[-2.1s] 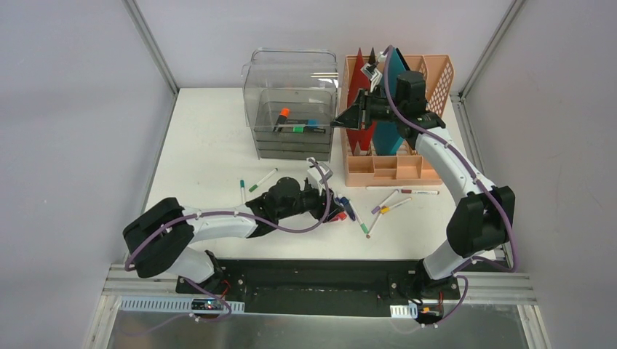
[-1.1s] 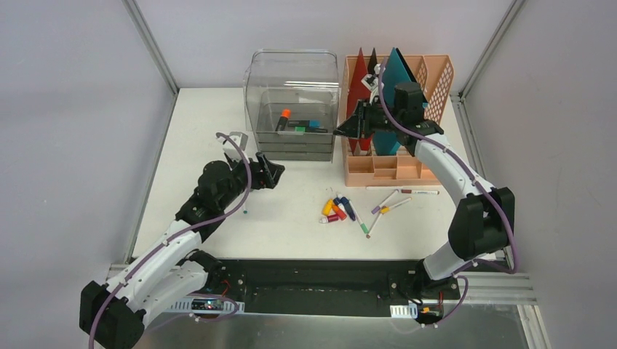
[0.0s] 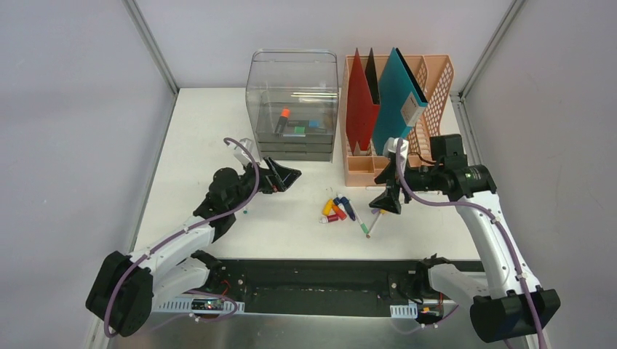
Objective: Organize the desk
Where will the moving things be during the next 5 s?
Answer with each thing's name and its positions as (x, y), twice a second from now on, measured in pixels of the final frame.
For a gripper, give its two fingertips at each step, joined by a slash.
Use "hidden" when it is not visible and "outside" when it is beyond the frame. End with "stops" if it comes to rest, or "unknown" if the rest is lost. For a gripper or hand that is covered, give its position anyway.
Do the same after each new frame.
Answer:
robot's left gripper: (283, 171)/(300, 171) (285, 160)/(302, 165) (298, 168)/(310, 168) (295, 160)/(307, 154) (292, 160)/(299, 152) (293, 153)/(298, 146) (298, 143)/(299, 142) (298, 148)/(298, 148) (295, 162)/(298, 159) (278, 166)/(295, 167) (290, 185)/(305, 190)
robot's right gripper: (370, 204)/(374, 182) (392, 193)/(404, 175) (395, 193)/(408, 176) (391, 194)/(404, 177) stops

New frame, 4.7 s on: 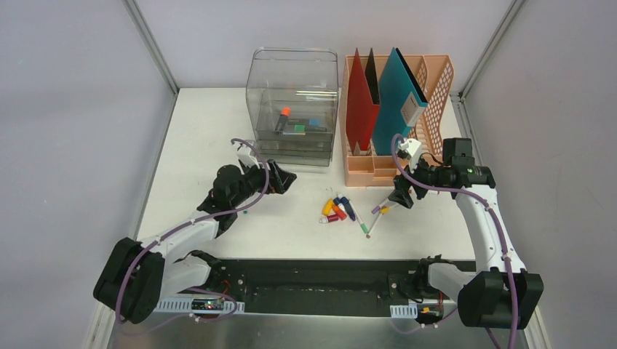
small yellow bottle: (328, 207) (328, 207) hidden hidden hidden hidden hidden (287, 154) (284, 152) hidden hidden
robot's left gripper: (276, 172)/(296, 175) (306, 189)/(319, 200) (318, 197)/(334, 209) (321, 202)/(333, 210) (324, 205)/(327, 207) (314, 197)/(318, 200) (305, 176)/(309, 178) (285, 152)/(289, 151) (286, 149)/(288, 147) (286, 149)/(290, 140) (288, 149)/(295, 138)

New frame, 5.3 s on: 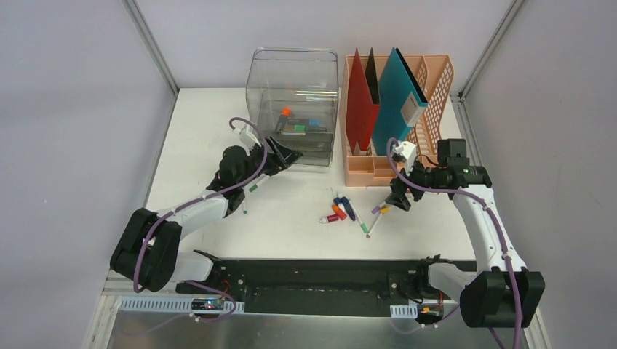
red bottle with white cap: (330, 219) (330, 219) (330, 219) hidden hidden hidden hidden (297, 164) (288, 150) stops
robot's left gripper: (291, 157)/(301, 152) (304, 174)/(316, 179) (329, 201)/(340, 216) (329, 212)/(337, 226) (330, 213)/(331, 217) (326, 210)/(328, 213) (318, 194)/(321, 197) (297, 161)/(300, 162) (289, 148)/(291, 147) (285, 142)/(286, 139) (280, 147)/(285, 138)
robot's right gripper: (386, 200)/(397, 181) (385, 207)/(394, 187) (385, 208)/(393, 187) (385, 208)/(393, 187) (385, 208)/(393, 187) (385, 208)/(393, 187) (383, 209)/(391, 189) stops

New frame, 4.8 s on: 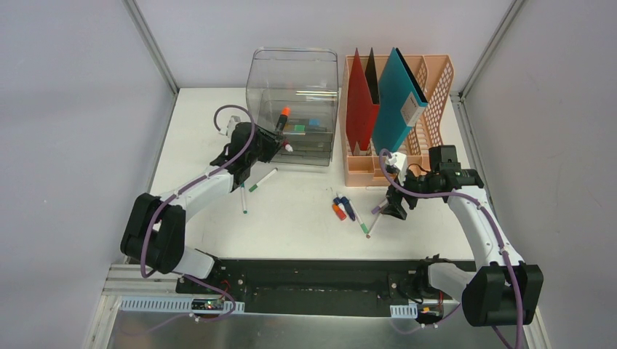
small dark blue bottle: (350, 212) (350, 212) (350, 212) (350, 212) (350, 212) (350, 212) hidden hidden (349, 196) (348, 185) (347, 181)
robot's left gripper: (281, 144)/(284, 137) (280, 145)/(287, 135) (289, 157)/(301, 153) (288, 178)/(298, 180) (285, 178)/(296, 180) (285, 179)/(296, 181) (285, 181)/(296, 184) (299, 190)/(309, 196) (319, 192)/(332, 201) (346, 189)/(356, 194) (354, 185)/(359, 187)
robot's right gripper: (381, 211)/(388, 190) (381, 211)/(388, 190) (368, 211)/(373, 193) (344, 217)/(348, 208) (343, 213)/(347, 207) (345, 209)/(349, 204) (347, 212)/(350, 207) (346, 210)/(347, 208) (344, 193)/(346, 191) (344, 182)/(345, 181) (344, 180)/(345, 179)

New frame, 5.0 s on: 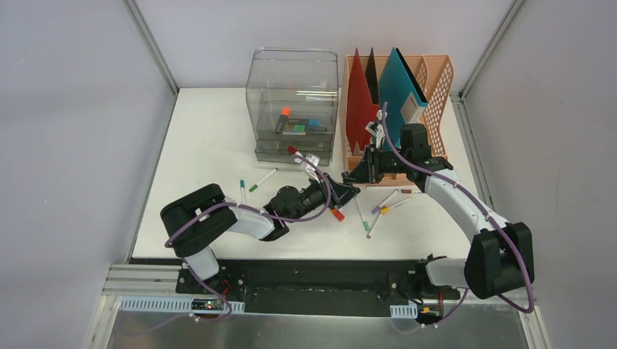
small dark blue bottle: (347, 181) (346, 179) (344, 179) (339, 178) (311, 162) hidden hidden hidden (316, 152) (319, 152) (321, 151)
robot's left gripper: (354, 186)/(359, 187) (355, 184)/(357, 185) (353, 185)/(355, 185) (348, 185)/(350, 185) (322, 168)/(325, 168) (310, 150)/(312, 148) (310, 154)/(311, 150) (311, 151)/(312, 147) (310, 147)/(312, 136) (310, 157)/(315, 147) (320, 174)/(327, 171)
robot's right gripper: (344, 180)/(345, 179) (343, 178)/(345, 177) (342, 179)/(344, 178) (342, 184)/(347, 180) (349, 191)/(354, 183) (352, 192)/(357, 183) (352, 191)/(358, 183) (352, 192)/(358, 183) (352, 192)/(358, 183) (354, 193)/(359, 185) (358, 193)/(364, 184)

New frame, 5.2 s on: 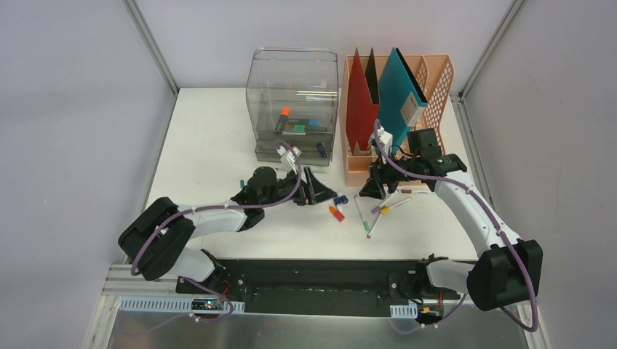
small orange-red bottle: (336, 213) (336, 213) (336, 213) (339, 212) (340, 211) (340, 211) (340, 211) (338, 213) (332, 214) (322, 208) (313, 195)
robot's left gripper: (326, 194)/(336, 193) (323, 205)/(341, 205) (329, 205)/(340, 203) (327, 214)/(337, 213) (328, 215)/(339, 214) (328, 216)/(342, 214) (332, 215)/(346, 211) (334, 216)/(346, 212) (335, 216)/(339, 215) (317, 213)/(321, 212) (311, 191)/(315, 191)

